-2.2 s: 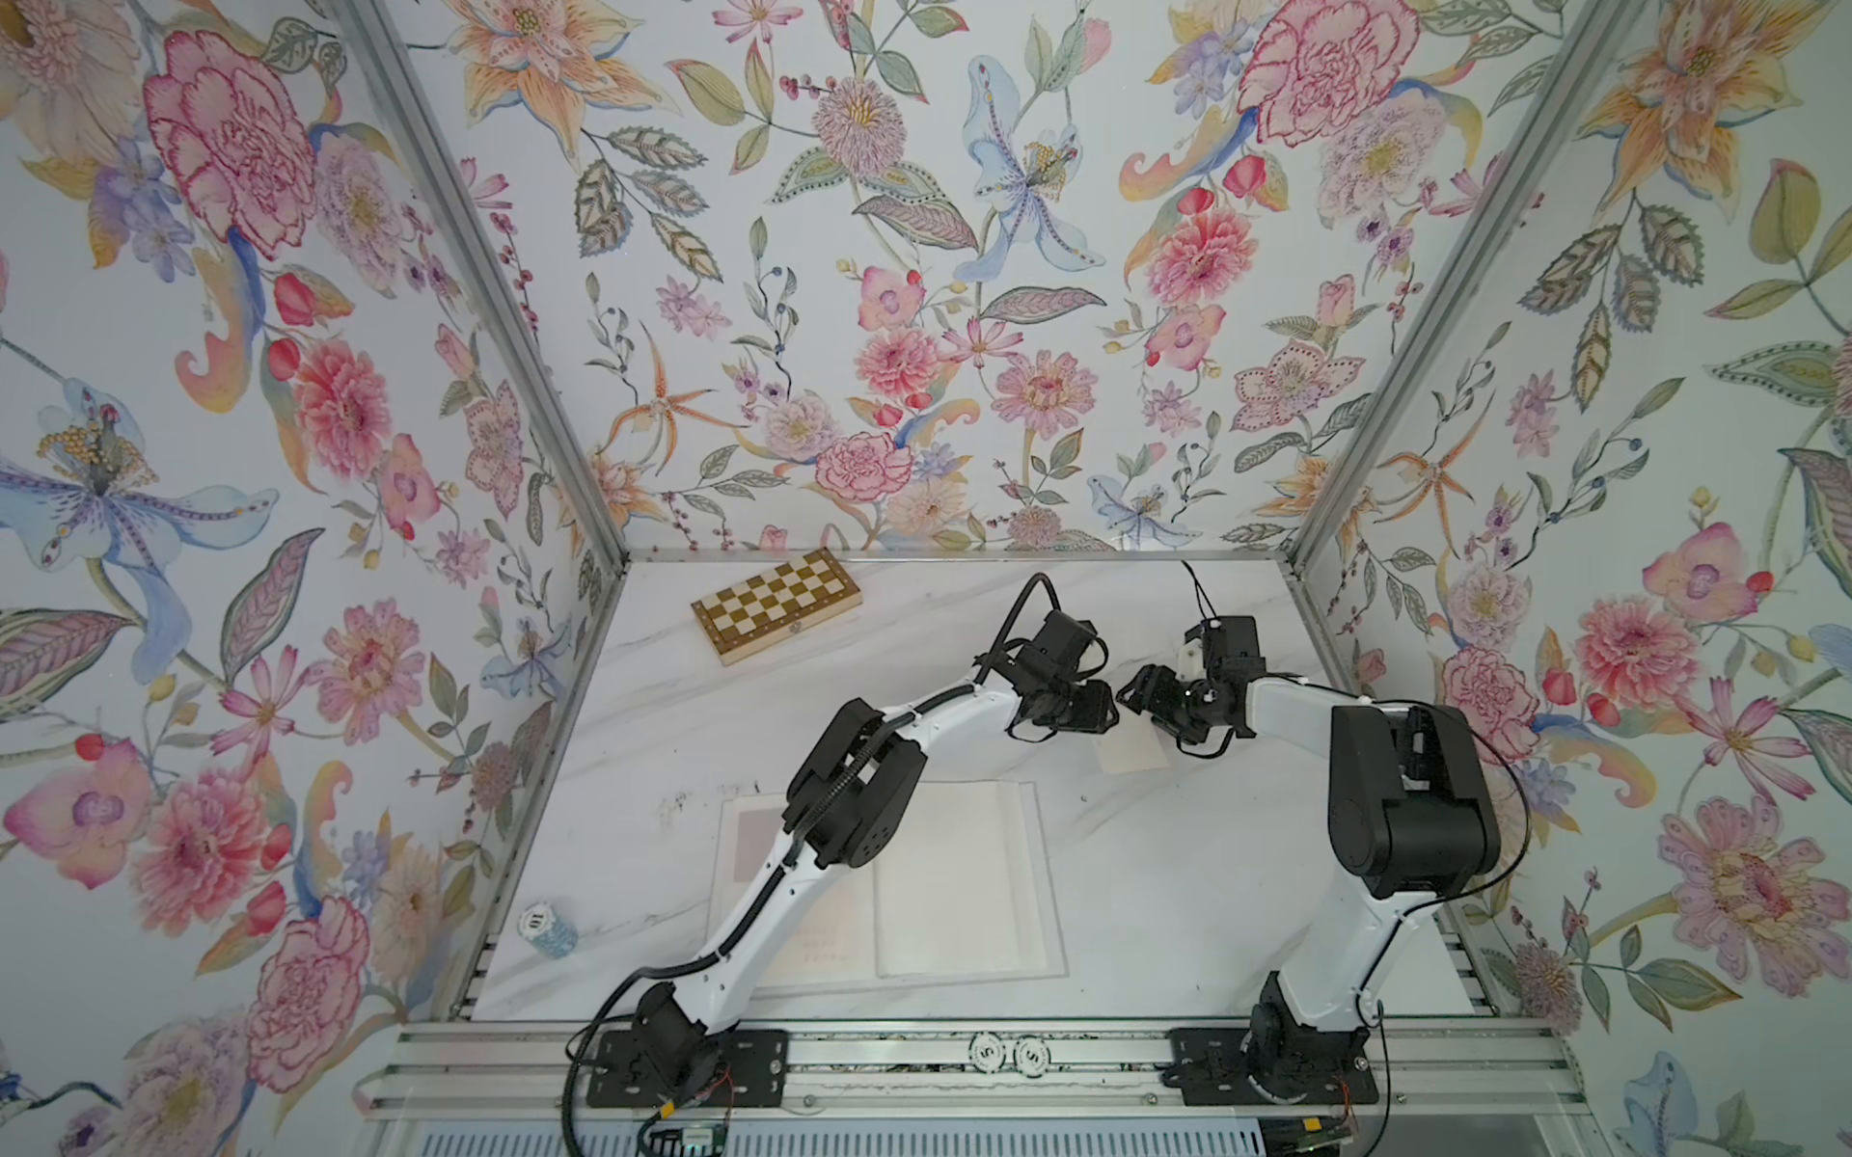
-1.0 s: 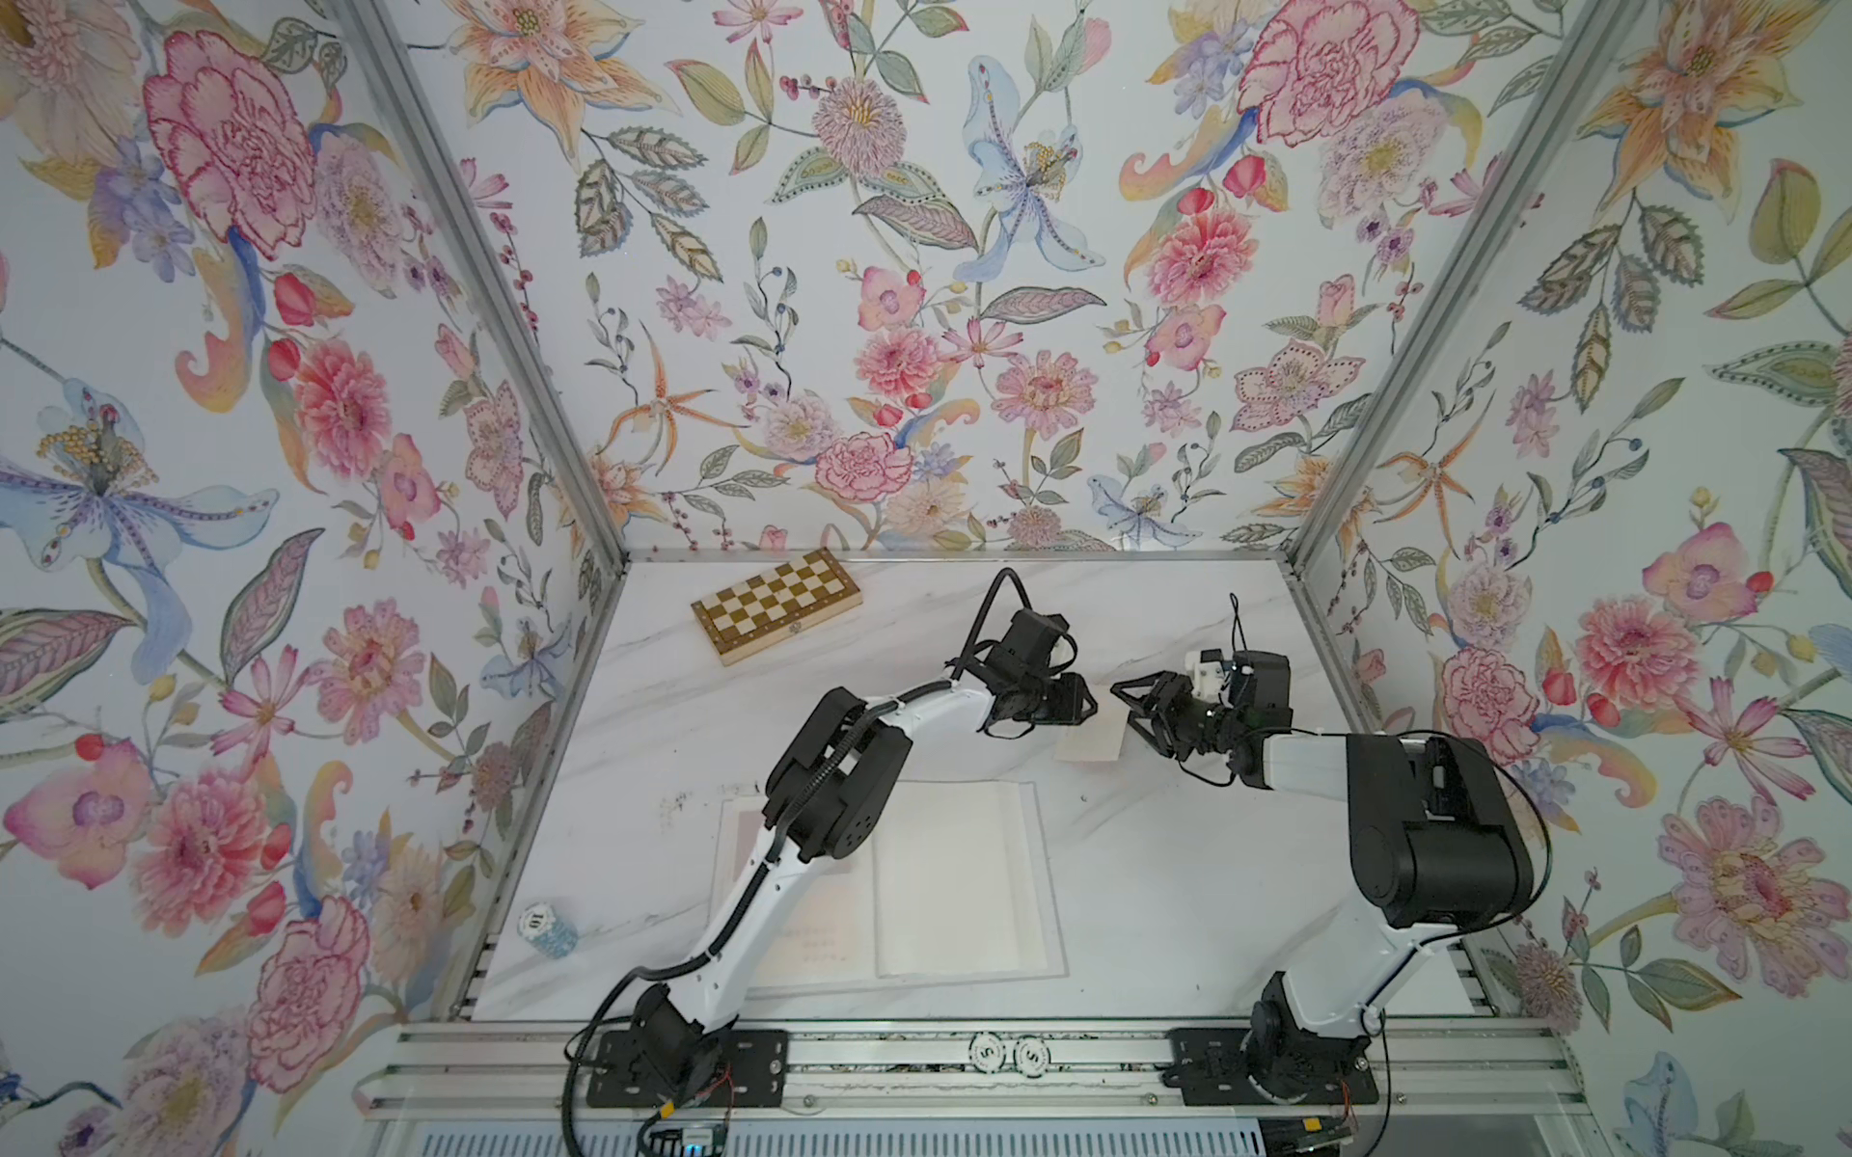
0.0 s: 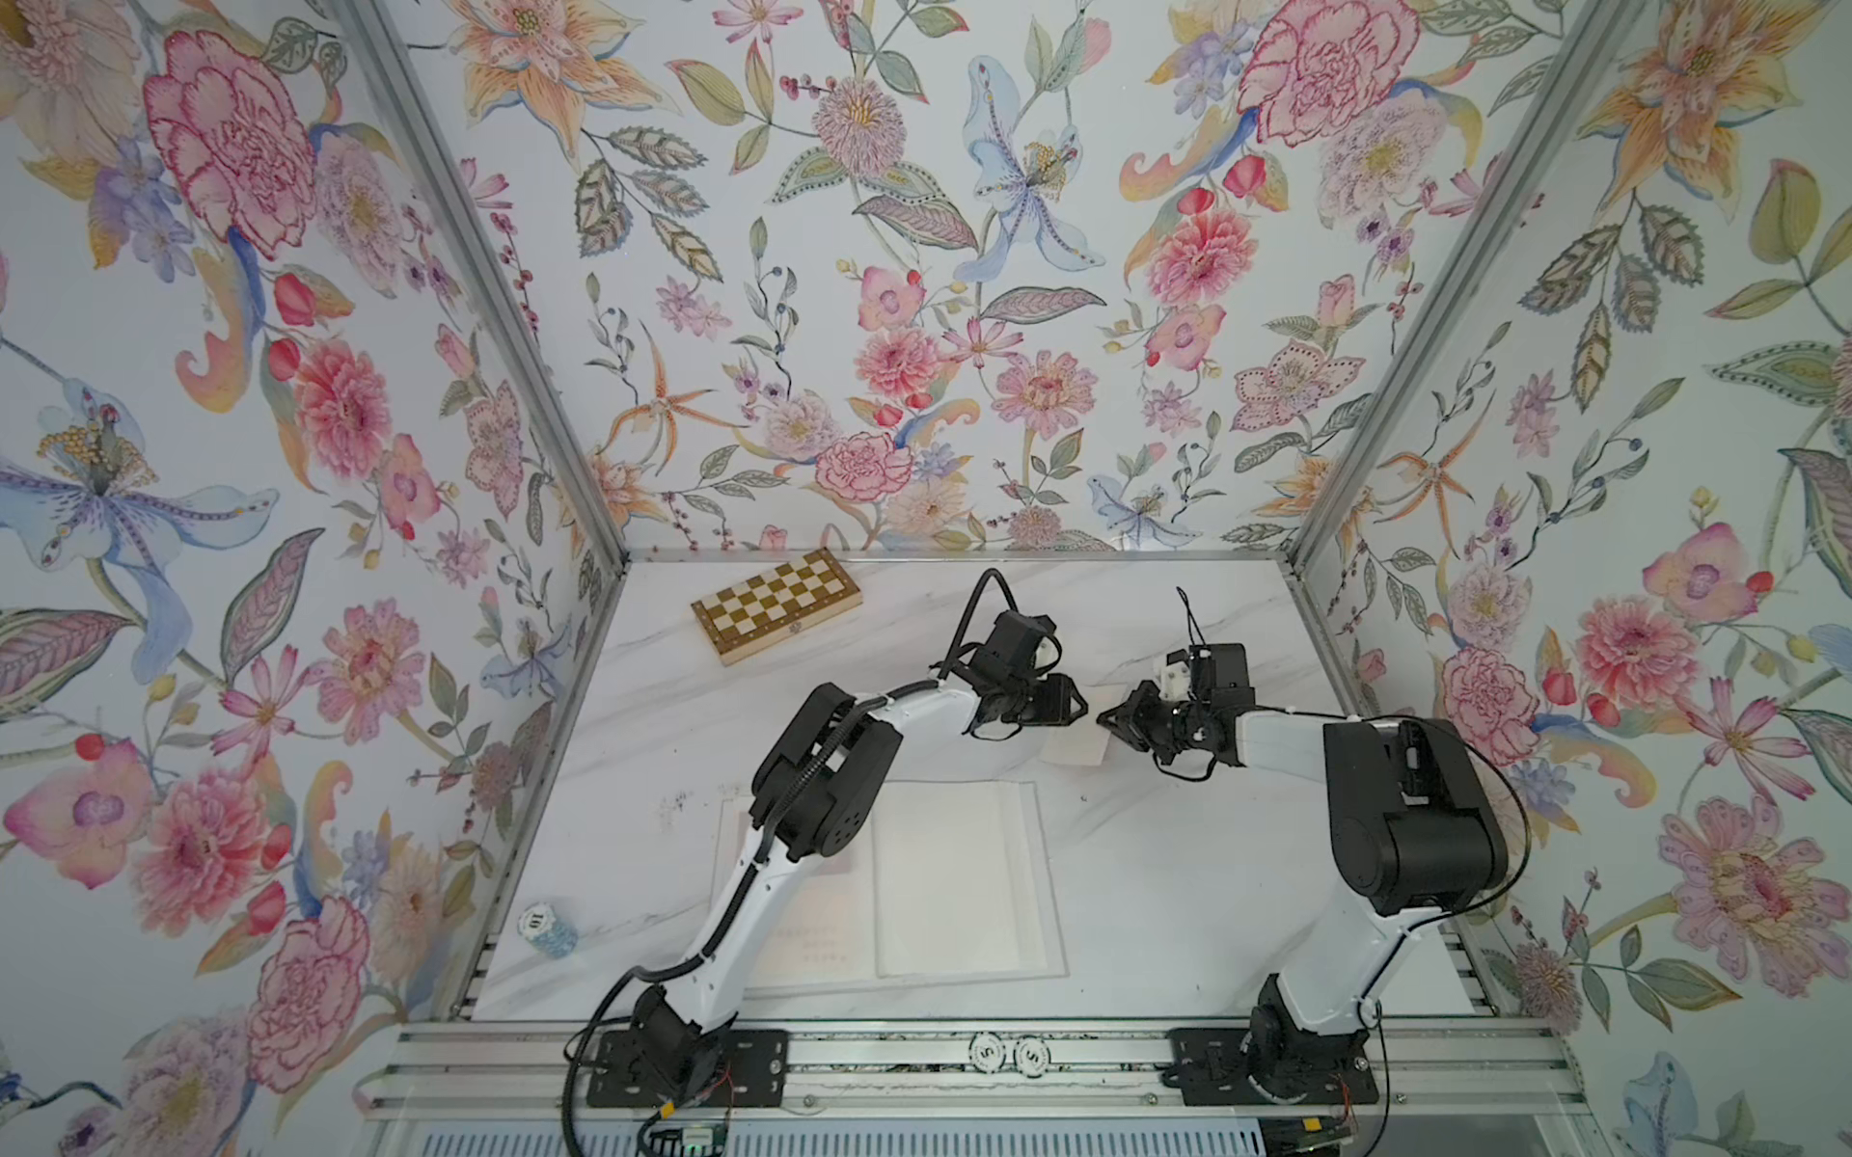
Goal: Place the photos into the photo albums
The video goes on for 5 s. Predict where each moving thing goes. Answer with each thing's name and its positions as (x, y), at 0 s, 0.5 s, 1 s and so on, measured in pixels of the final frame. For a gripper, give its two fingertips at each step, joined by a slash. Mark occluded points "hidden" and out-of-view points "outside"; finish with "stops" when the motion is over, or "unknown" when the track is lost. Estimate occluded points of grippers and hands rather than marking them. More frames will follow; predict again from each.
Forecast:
cream photo card: (1082, 729) (1084, 717) (1074, 703) (1030, 726) (1022, 718) (1016, 707) (1016, 690) (1026, 674) stops
robot's left gripper: (1064, 708)/(1085, 707) (1026, 705)/(1065, 703) (979, 678)/(1022, 679) (932, 685)/(977, 682) (923, 710)/(959, 705) (936, 727)/(970, 723) (969, 734)/(996, 722) (970, 729)/(993, 713) (993, 725)/(1010, 710) stops
robot's right gripper: (1099, 719)/(1099, 720) (1098, 714)/(1098, 714) (1076, 697)/(1077, 697) (1037, 729)/(1038, 729) (1022, 741)/(1023, 741) (1022, 692)/(1023, 692) (1020, 675)/(1020, 675) (1052, 663)/(1053, 663) (1036, 675)/(1036, 675) (1054, 665)/(1054, 666) (1037, 672)/(1037, 672)

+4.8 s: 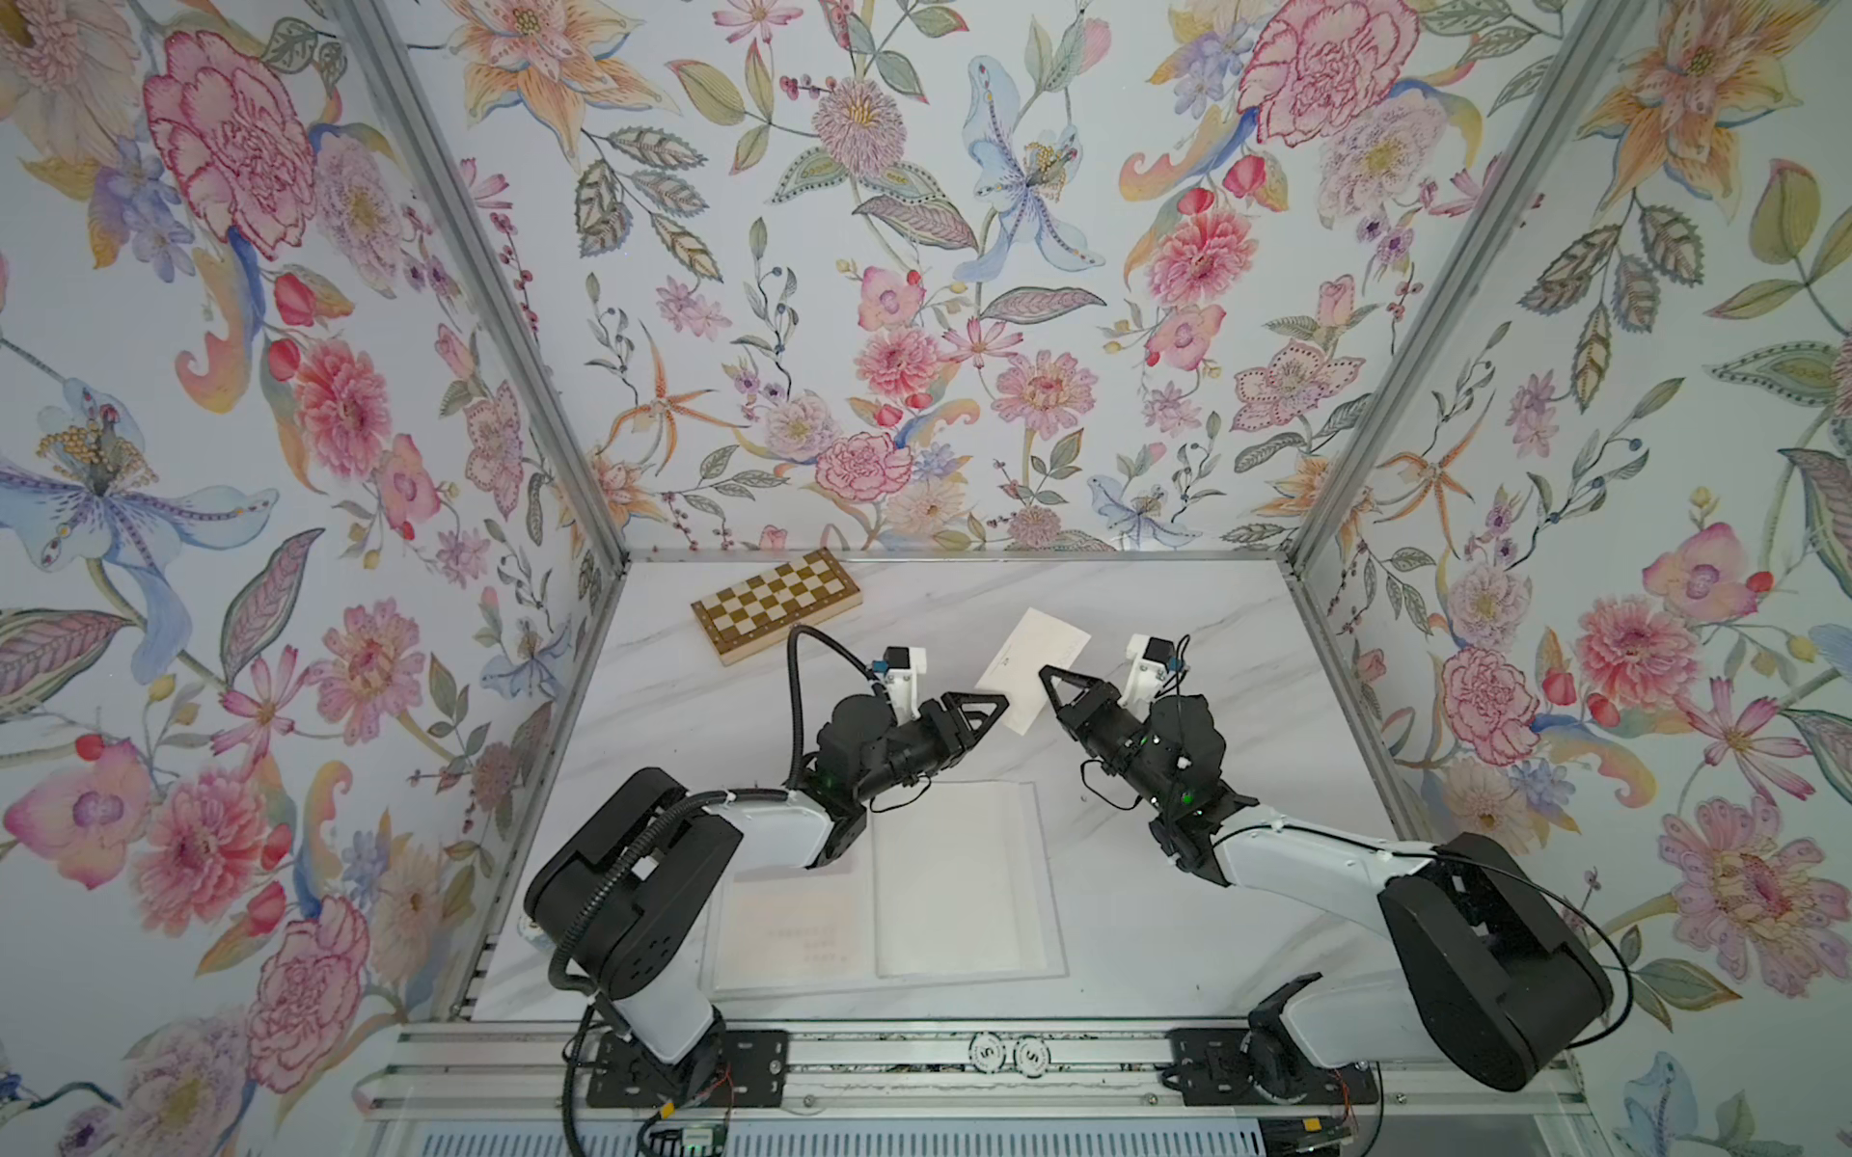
cream photo card: (1030, 671) (1014, 672) (1002, 674) (992, 703) (988, 760) (983, 778) (967, 772) (961, 775) (961, 775) (920, 822) (920, 822)
robot's left gripper: (994, 716)/(1007, 702) (999, 702)/(1004, 697) (1003, 686)/(1004, 685) (980, 684)/(981, 684) (975, 761)/(976, 761) (968, 758)/(968, 758) (958, 749)/(958, 749) (925, 753)/(947, 749) (824, 756)/(866, 747) (800, 798)/(845, 785) (787, 808)/(834, 795)
robot's right gripper: (1044, 670)/(1044, 671) (1028, 671)/(1028, 671) (1026, 680)/(1027, 683) (1131, 660)/(1144, 678) (1058, 719)/(1072, 733) (1017, 751)/(1026, 759) (1000, 767)/(1005, 771) (1000, 766)/(1000, 766) (992, 761)/(992, 761) (936, 800)/(936, 800) (940, 802)/(940, 802)

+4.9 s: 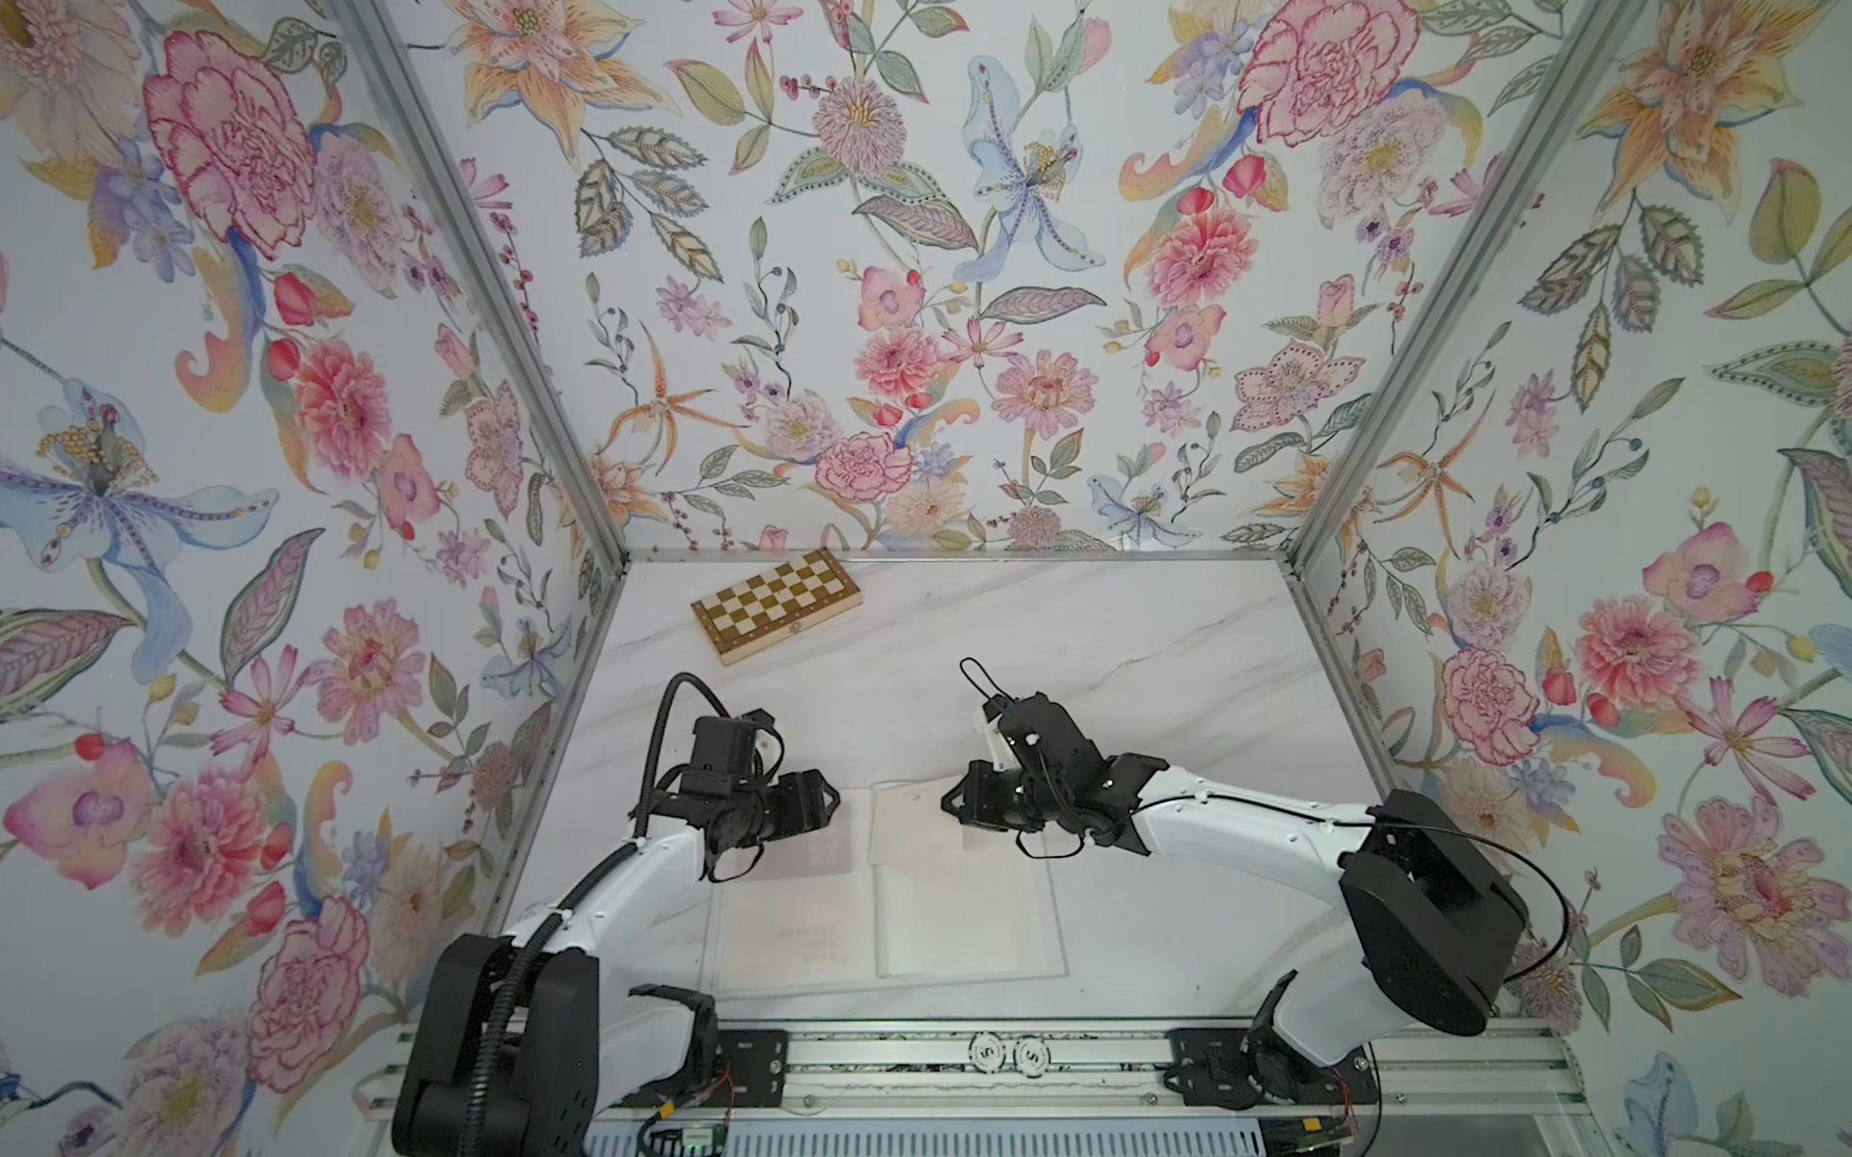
cream photo card: (920, 824) (920, 813) (923, 816) (907, 822) (890, 829) (874, 836) (849, 836) (842, 836) (842, 836) (824, 838) (800, 841)
robot's left gripper: (792, 812)/(838, 799) (758, 795)/(806, 781) (740, 800)/(788, 784) (726, 817)/(775, 799) stops
robot's right gripper: (943, 804)/(944, 804) (927, 795)/(928, 795) (932, 799)/(933, 799) (932, 811)/(933, 811) (932, 812)/(933, 812) (907, 816)/(907, 816) (866, 811)/(873, 812) (857, 813)/(880, 813) (871, 818)/(896, 817) (850, 823)/(874, 821) (827, 834)/(851, 834)

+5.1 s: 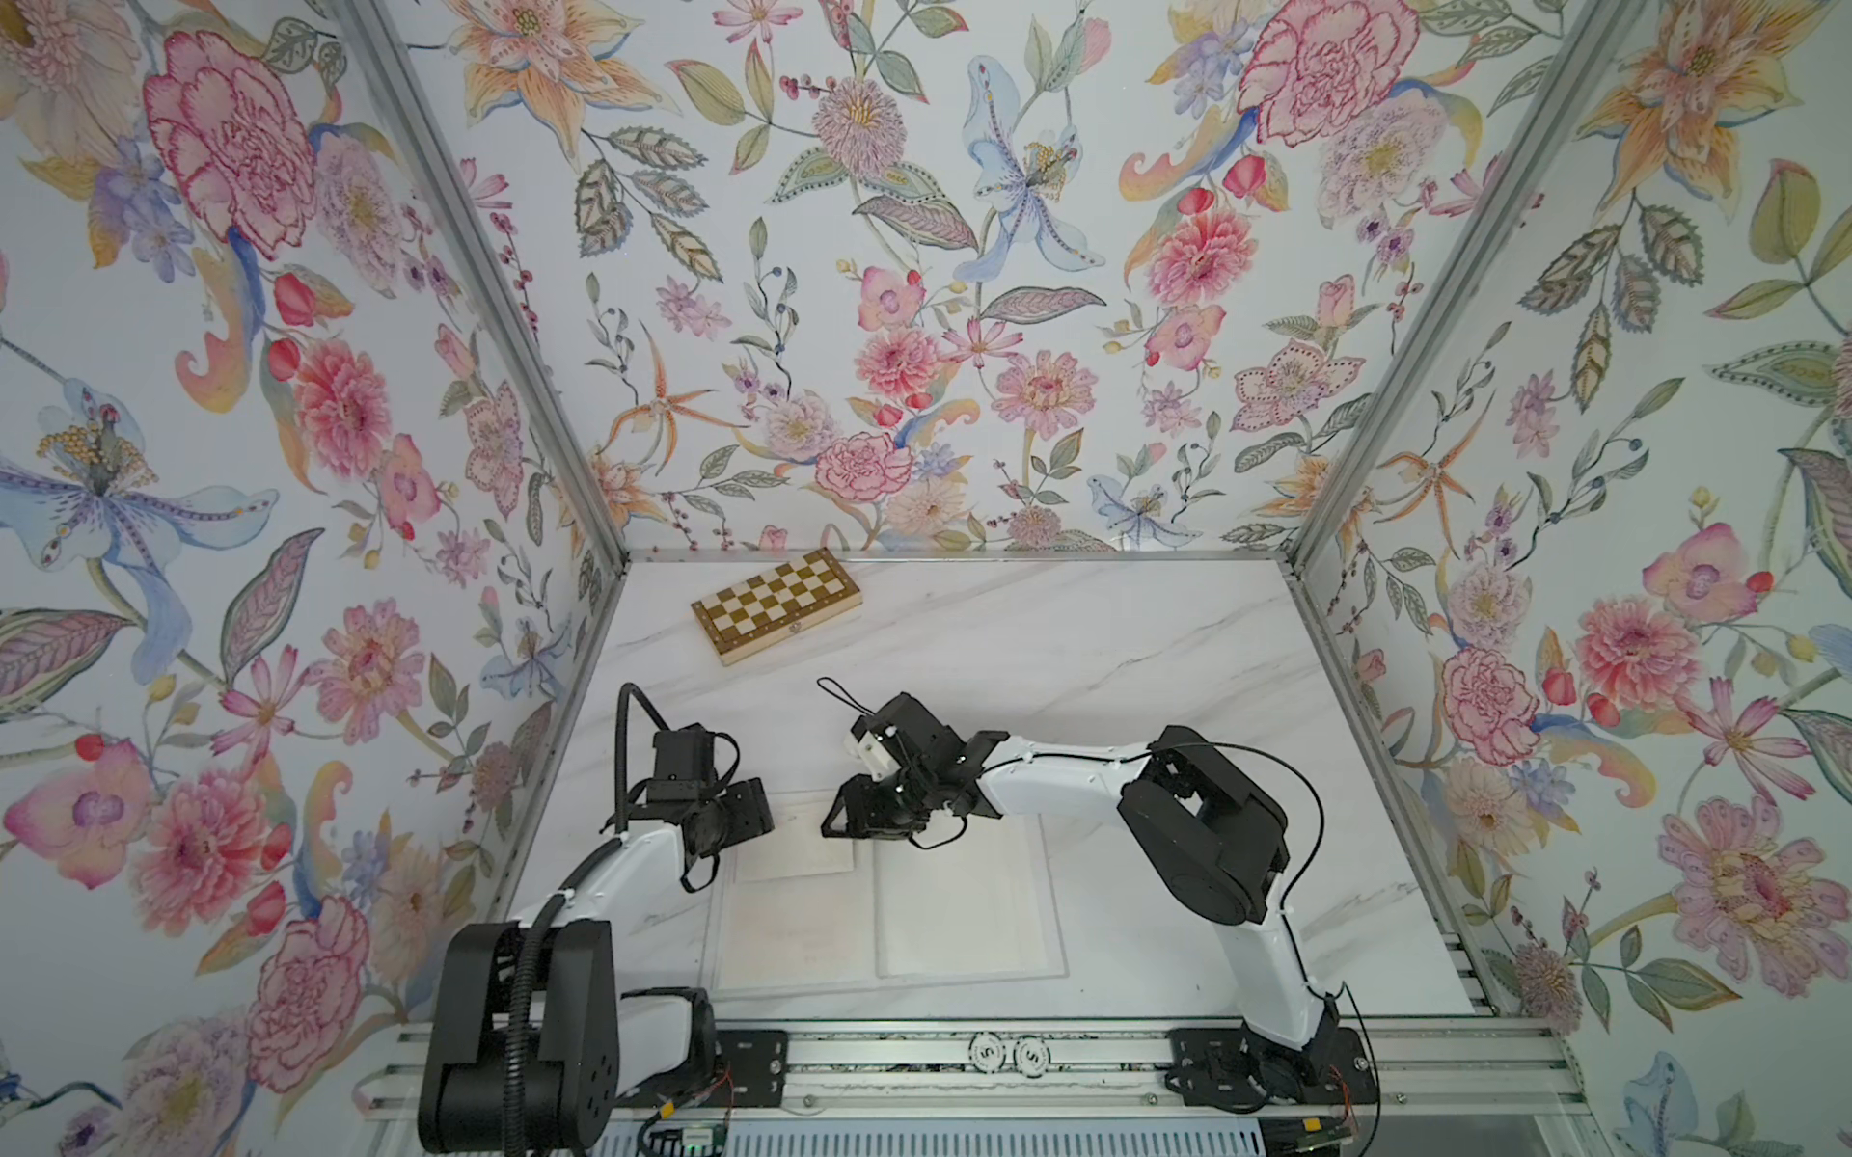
cream photo card: (796, 842) (799, 842) (839, 827) (863, 817) stops
pale pink photo album: (883, 885) (885, 885) (920, 878) (941, 872) stops
robot's left gripper: (716, 825)/(767, 807) (725, 830)/(777, 813) (760, 830)/(812, 816) (771, 834)/(823, 821) (797, 843)/(847, 837) (784, 845)/(837, 842) (768, 860)/(830, 856) (780, 869)/(839, 863) stops
robot's right gripper: (822, 832)/(848, 832) (832, 832)/(868, 830) (865, 826)/(905, 822) (902, 817)/(946, 812) (979, 824)/(1027, 824) (1032, 845)/(1099, 852) (1051, 904)/(1124, 910) (1051, 935)/(1127, 942) (1057, 959)/(1133, 969) stops

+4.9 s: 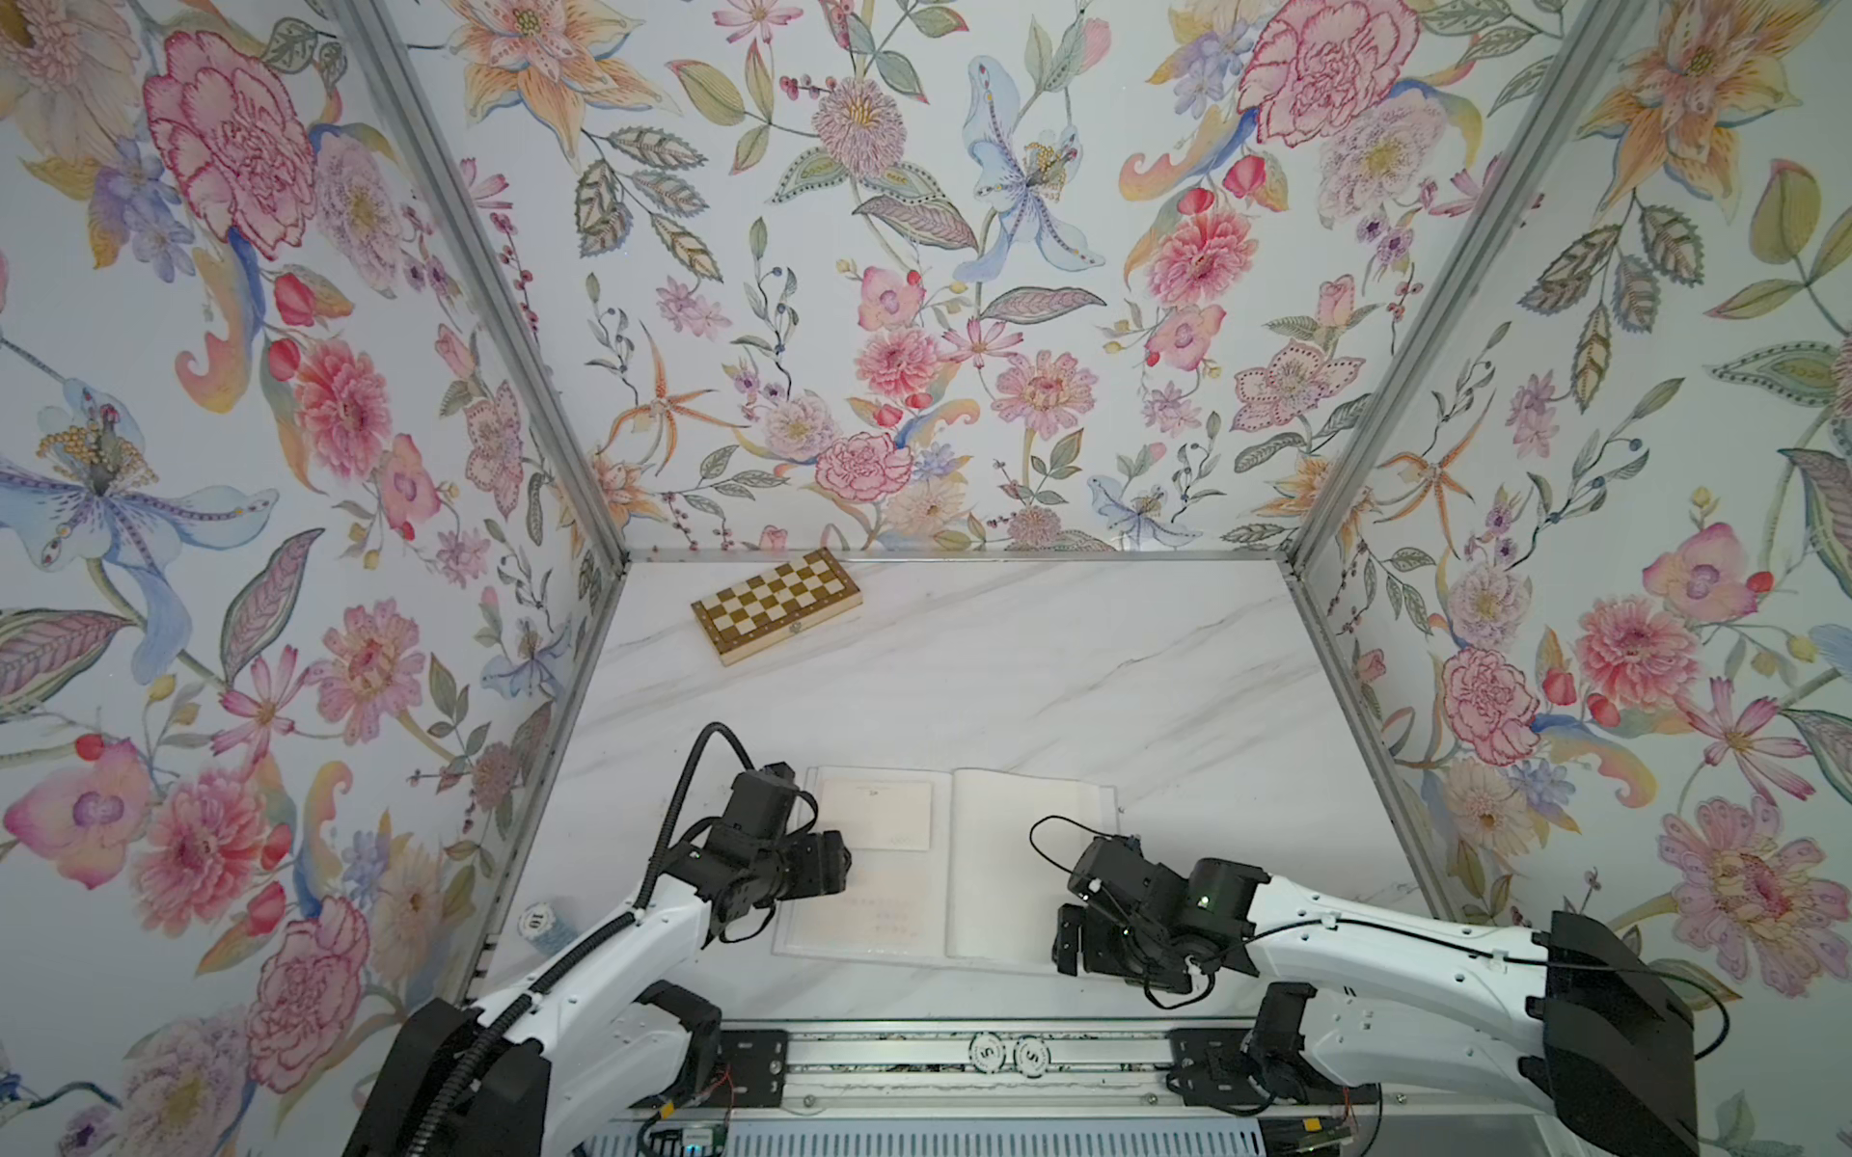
cream photo card: (877, 816) (877, 808) (877, 800) (877, 795) (891, 793) (917, 784) (917, 784) (917, 784) hidden hidden hidden
pale pink photo album: (952, 871) (952, 863) (951, 851) (949, 839) (952, 827) (943, 819) (934, 819) (928, 819) stops
robot's left gripper: (792, 869)/(850, 861) (796, 863)/(852, 856) (796, 855)/(852, 848) (797, 851)/(852, 844) (814, 849)/(868, 844) (841, 842)/(895, 841) (843, 840)/(896, 839) (845, 838)/(898, 837) (800, 835)/(856, 832) (771, 813)/(840, 807) (741, 739)/(812, 727)
robot's right gripper: (1056, 956)/(1132, 970) (1063, 927)/(1133, 950) (1070, 921)/(1131, 940) (1066, 888)/(1114, 903) (1048, 856)/(1084, 867) (1011, 831)/(1042, 837) (967, 815)/(1001, 821) (914, 814)/(949, 818) (867, 801)/(912, 806) (888, 765)/(948, 773) (1071, 696)/(1126, 720)

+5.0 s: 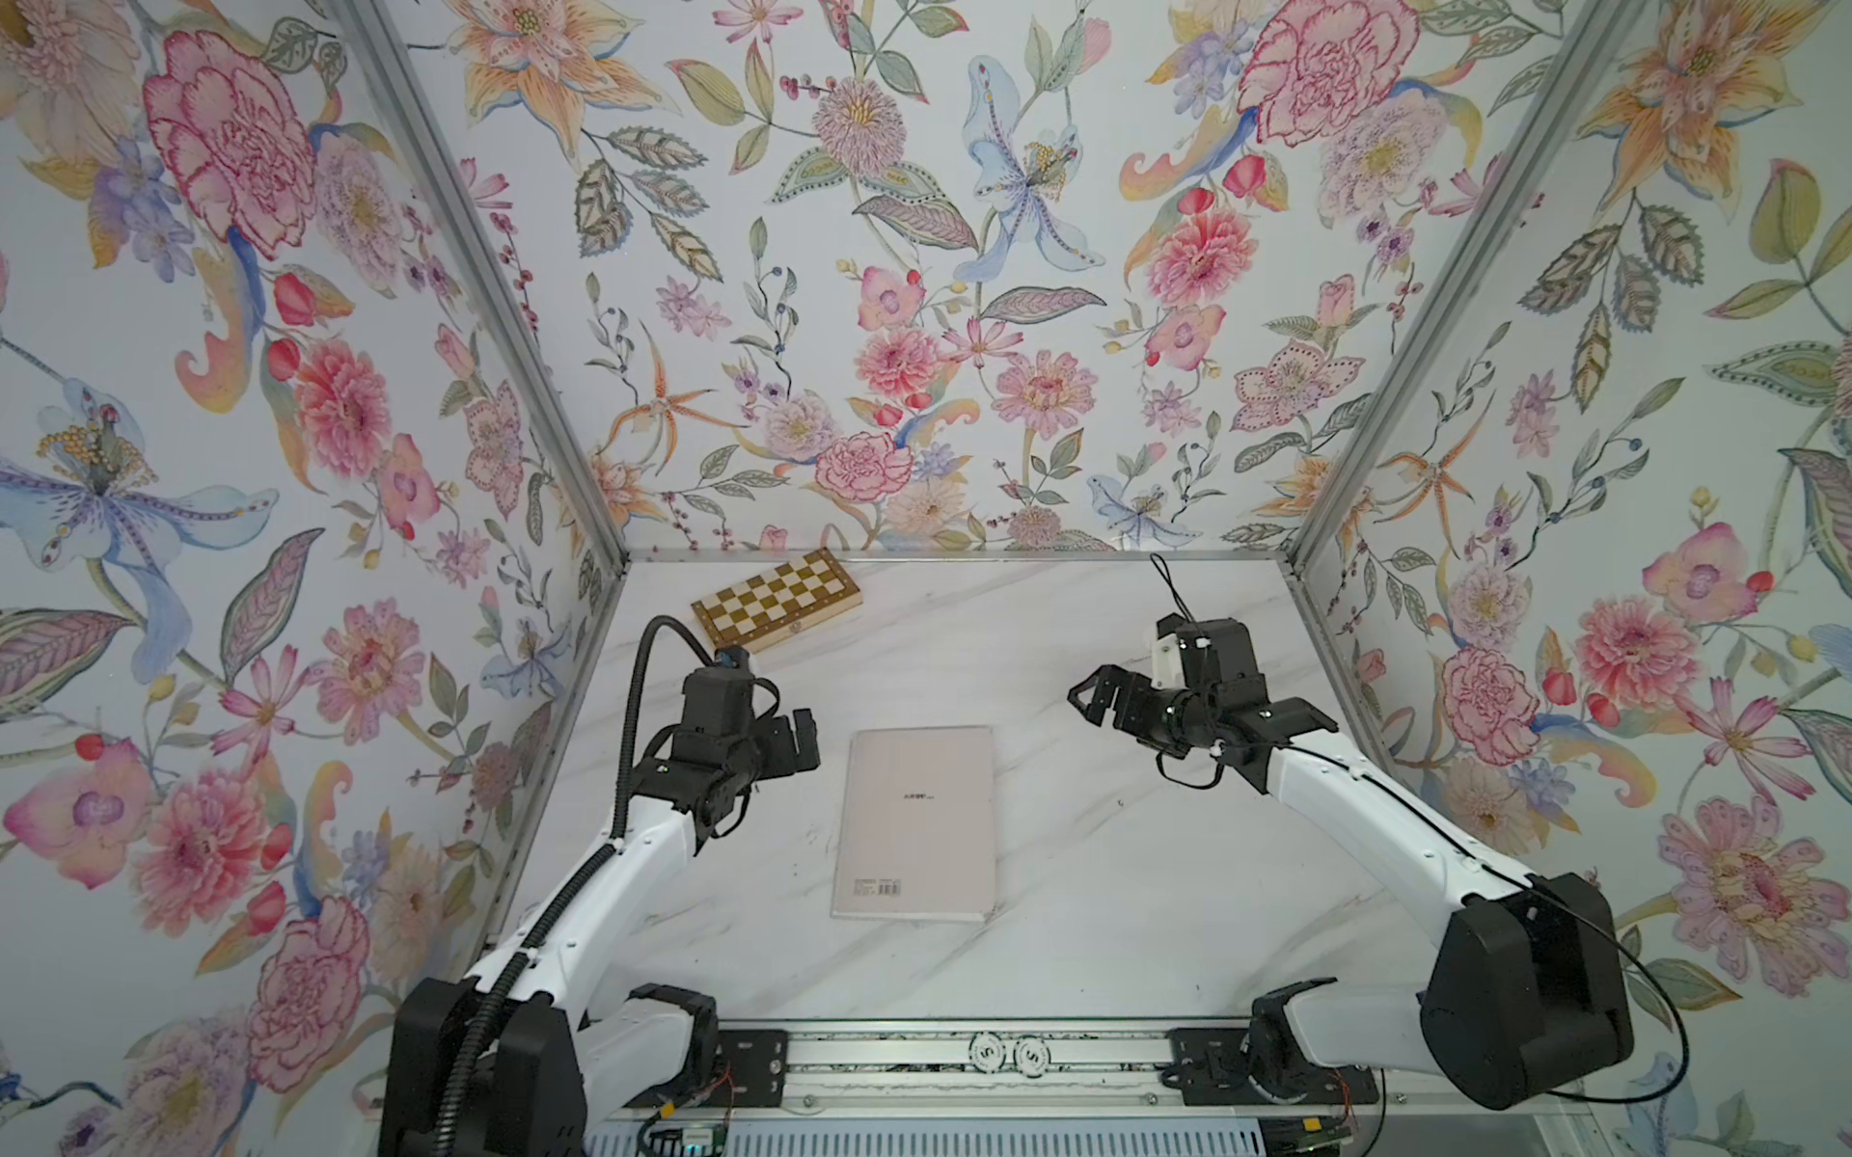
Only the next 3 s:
robot's left gripper: (741, 739)/(812, 727) (688, 698)/(764, 693) (674, 709)/(749, 710) (686, 703)/(758, 710) stops
robot's right gripper: (1071, 696)/(1127, 720) (1146, 722)/(1211, 737) (1164, 722)/(1239, 727) (1176, 715)/(1251, 718) stops

